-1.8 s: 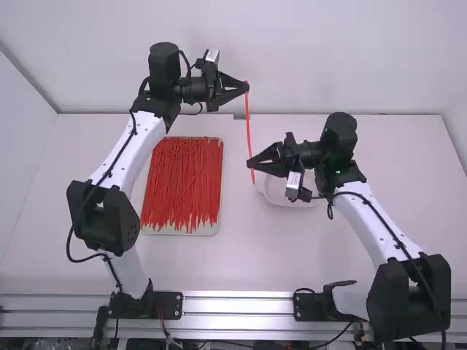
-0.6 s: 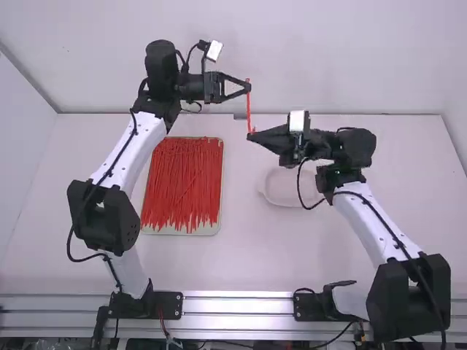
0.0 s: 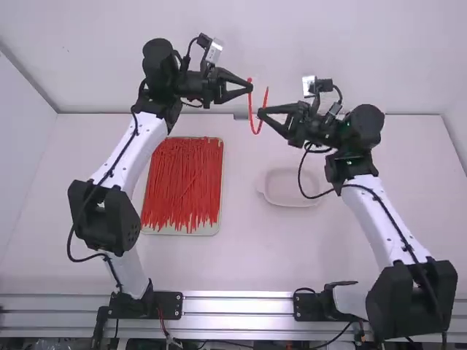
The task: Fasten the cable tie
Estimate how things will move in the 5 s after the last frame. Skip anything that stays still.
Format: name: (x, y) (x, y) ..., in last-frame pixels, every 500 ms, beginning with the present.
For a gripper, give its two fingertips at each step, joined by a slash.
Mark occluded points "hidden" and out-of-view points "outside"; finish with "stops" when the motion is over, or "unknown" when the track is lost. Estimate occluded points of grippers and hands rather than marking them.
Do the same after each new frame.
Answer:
robot's left gripper: (252, 87)/(252, 87) (253, 92)/(253, 92) (252, 95)/(252, 95) (252, 95)/(252, 95) (252, 94)/(252, 94) (252, 94)/(252, 94) (255, 96)/(255, 96) (260, 96)/(260, 96) (264, 96)/(264, 96) stops
robot's right gripper: (258, 112)/(258, 112) (250, 110)/(250, 110) (242, 119)/(242, 119) (244, 118)/(244, 118) (243, 117)/(243, 117) (243, 110)/(243, 110) (245, 103)/(245, 103) (254, 101)/(254, 101) (257, 99)/(257, 99) (259, 98)/(259, 98) (261, 96)/(261, 96)

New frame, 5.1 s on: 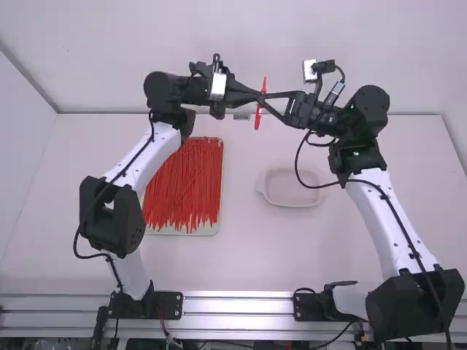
red cable tie: (260, 105) (255, 109) (253, 122) (257, 129) (256, 129) (255, 129) (253, 127) (254, 122) (259, 121) (263, 118) (266, 116)
robot's left gripper: (265, 97)/(265, 97) (259, 101)/(259, 101) (260, 117)/(260, 117) (262, 121)/(262, 121) (261, 121)/(261, 121) (260, 119)/(260, 119) (257, 118)/(257, 118) (259, 113)/(259, 113) (263, 116)/(263, 116) (265, 125)/(265, 125) (264, 134)/(264, 134)
robot's right gripper: (259, 97)/(259, 97) (254, 100)/(254, 100) (272, 89)/(273, 90) (269, 91)/(270, 92) (258, 100)/(258, 100) (256, 105)/(256, 104) (256, 105)/(256, 105) (259, 99)/(259, 99) (267, 94)/(267, 94) (269, 86)/(269, 86) (271, 75)/(271, 75)

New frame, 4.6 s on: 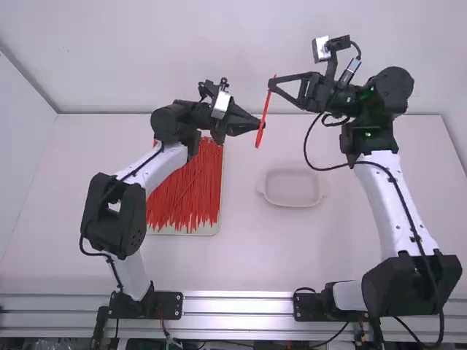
red cable tie: (264, 117) (266, 116) (268, 115) (269, 113) (268, 108) (268, 101) (268, 102) (267, 100) (280, 108) (292, 118) (297, 132)
robot's left gripper: (265, 126)/(265, 126) (264, 135)/(264, 135) (264, 142)/(264, 142) (260, 145)/(260, 145) (260, 138)/(260, 138) (260, 135)/(260, 135) (260, 135)/(260, 135) (260, 134)/(260, 134) (261, 114)/(254, 144) (254, 127)/(258, 140) (234, 138)/(241, 147)
robot's right gripper: (270, 83)/(270, 83) (271, 74)/(271, 74) (272, 70)/(272, 70) (277, 88)/(277, 87) (277, 119)/(279, 116) (257, 129)/(259, 115) (253, 129)/(255, 117) (255, 121)/(255, 121) (265, 125)/(265, 125) (278, 134)/(278, 134) (290, 147)/(290, 147)

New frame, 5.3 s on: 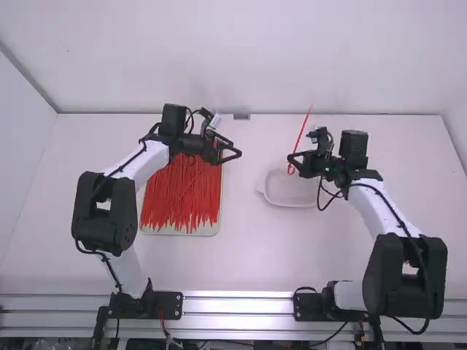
red cable tie: (299, 142) (298, 161) (296, 171) (285, 180) stops
robot's left gripper: (234, 144)/(241, 154) (230, 149)/(240, 158) (230, 149)/(240, 158) (230, 149)/(240, 158) (226, 151)/(236, 159) (217, 148)/(230, 159) (202, 145)/(217, 153) (184, 143)/(199, 148) (167, 156)/(176, 158) (155, 188)/(155, 188) (157, 208)/(157, 208)
robot's right gripper: (288, 156)/(288, 156) (291, 170)/(291, 170) (289, 180)/(290, 180) (278, 180)/(302, 181) (280, 177)/(307, 177) (274, 179)/(304, 175) (288, 175)/(316, 172) (321, 189)/(341, 190) (322, 213)/(330, 214) (332, 203)/(332, 203) (335, 199)/(335, 199)

